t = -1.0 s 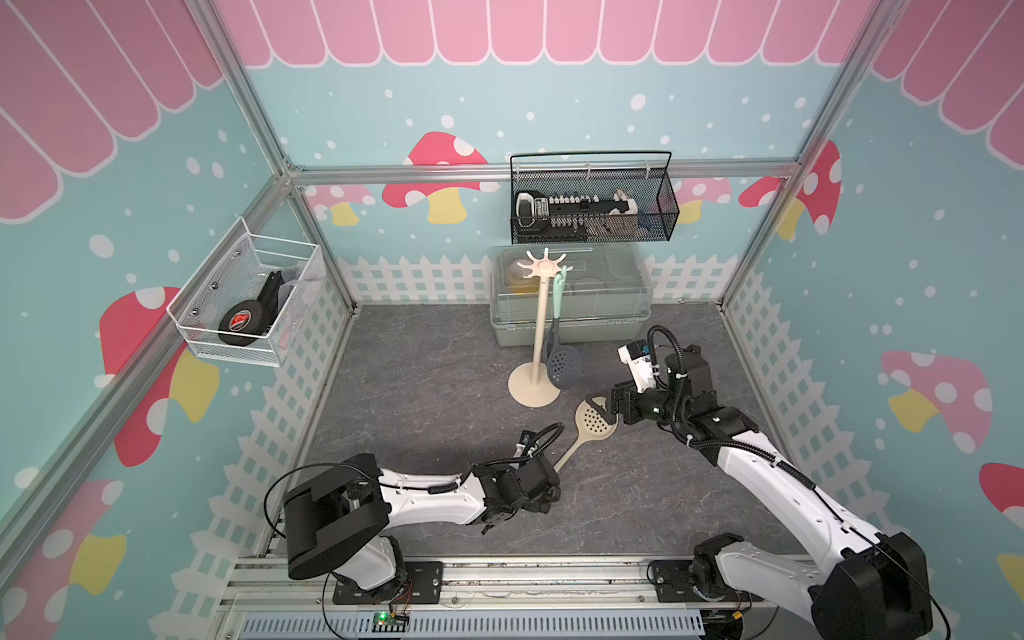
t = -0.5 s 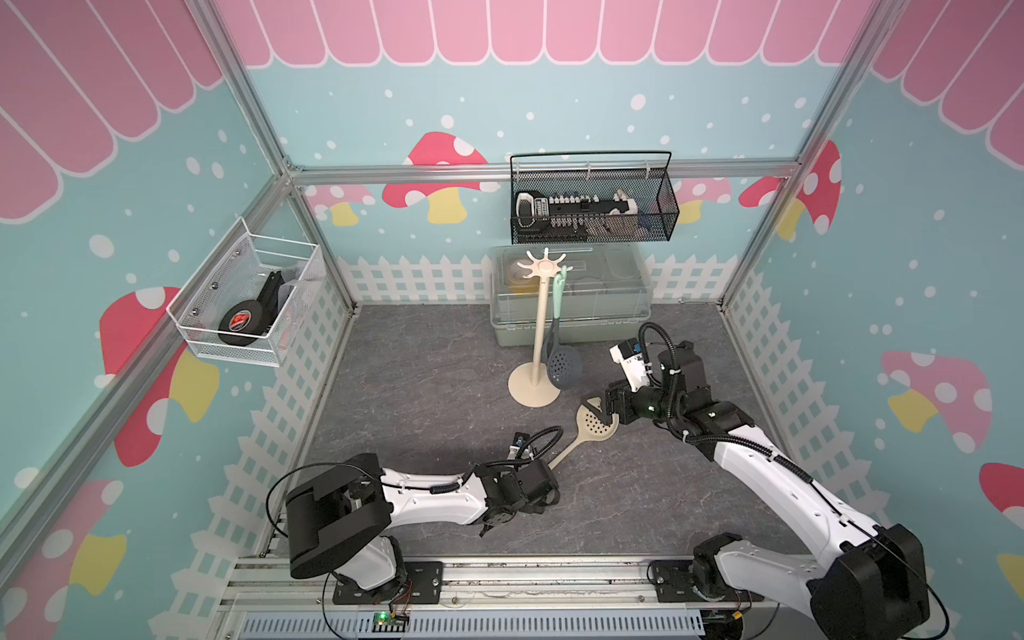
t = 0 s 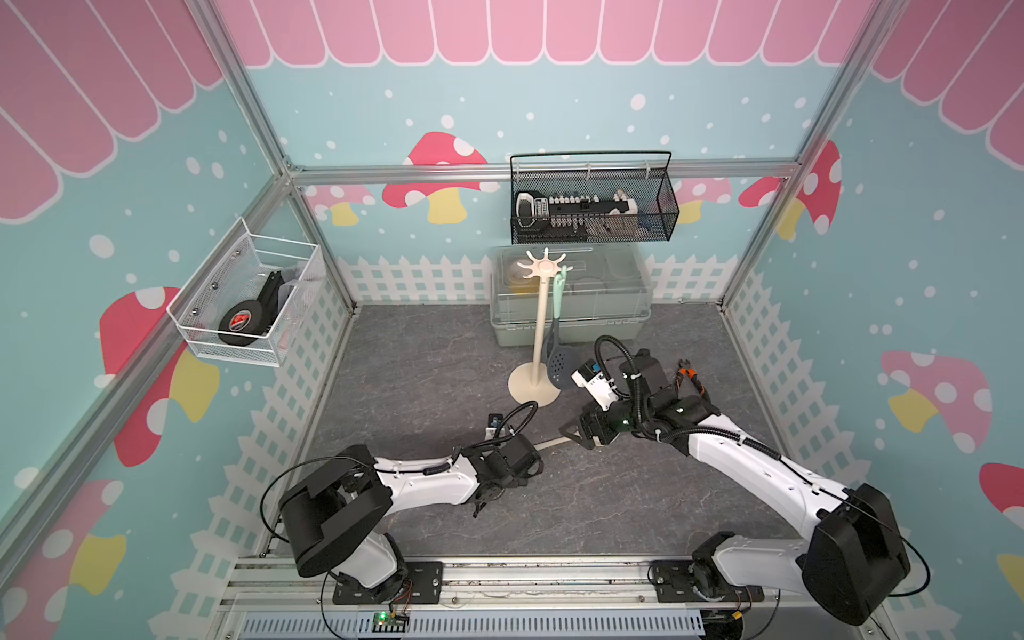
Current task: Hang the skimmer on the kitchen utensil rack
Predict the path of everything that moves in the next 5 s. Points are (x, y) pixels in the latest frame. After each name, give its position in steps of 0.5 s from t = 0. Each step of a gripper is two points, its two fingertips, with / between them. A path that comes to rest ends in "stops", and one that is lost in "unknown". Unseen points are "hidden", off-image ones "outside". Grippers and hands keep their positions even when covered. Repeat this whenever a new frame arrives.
cream skimmer with mint handle: (568, 437) (564, 434) (563, 434) (563, 434) (563, 434) (563, 434) (563, 434) (562, 443) (555, 427) (560, 399) (583, 366)
robot's left gripper: (477, 462)/(517, 463) (459, 442)/(498, 439) (456, 419)/(496, 413) (438, 426)/(477, 417) (438, 427)/(476, 417) (438, 426)/(476, 416) (438, 429)/(476, 419) (439, 430)/(476, 420) (438, 431)/(476, 422) (438, 423)/(477, 416) (458, 401)/(496, 396)
robot's right gripper: (561, 430)/(582, 411) (550, 440)/(567, 420) (548, 446)/(559, 428) (545, 443)/(552, 431) (545, 447)/(550, 438) (541, 437)/(546, 426) (540, 443)/(546, 431) (539, 441)/(541, 437) (533, 439)/(534, 435) (533, 384)/(535, 380) (566, 348)/(570, 345)

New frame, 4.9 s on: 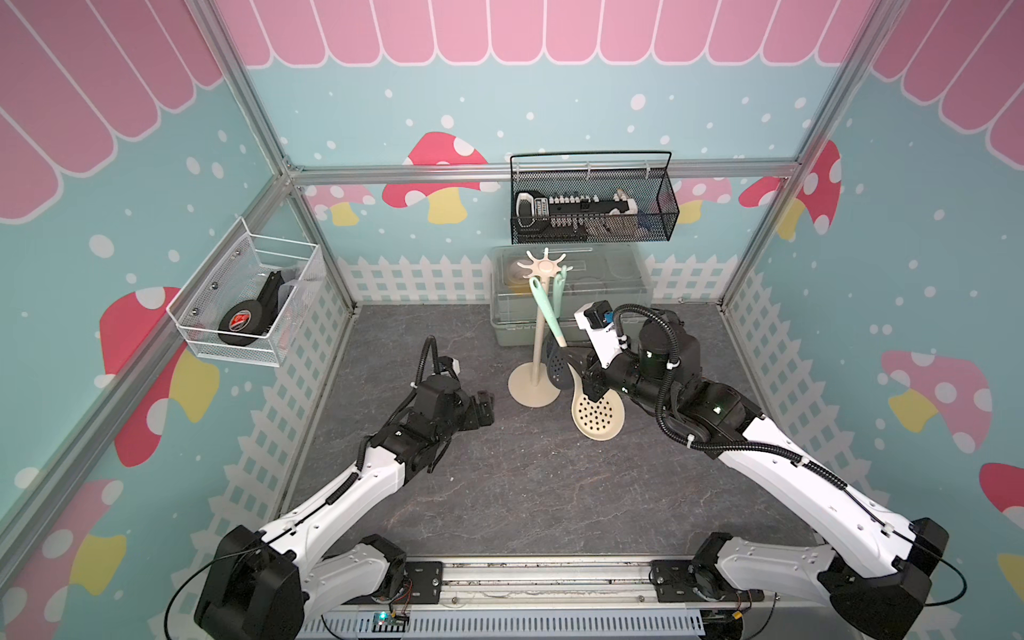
cream skimmer with mint handle: (579, 368) (597, 360) (593, 361) (587, 363) (589, 363) (580, 361) (565, 358) (542, 352) stops
robot's left gripper: (454, 402)/(492, 397) (464, 394)/(501, 390) (465, 390)/(503, 386) (466, 388)/(503, 384) (466, 389)/(503, 385) (467, 390)/(504, 385) (468, 390)/(505, 386) (469, 389)/(506, 385) (460, 387)/(497, 383) (386, 398)/(425, 384) (374, 403)/(414, 389)
robot's right gripper: (561, 350)/(564, 347) (578, 341)/(583, 338) (574, 339)/(578, 336) (570, 344)/(574, 341) (571, 345)/(575, 342) (569, 343)/(573, 340) (565, 346)/(575, 339) (563, 345)/(580, 335) (592, 345)/(634, 331) (657, 376)/(700, 376) (654, 386)/(693, 383)

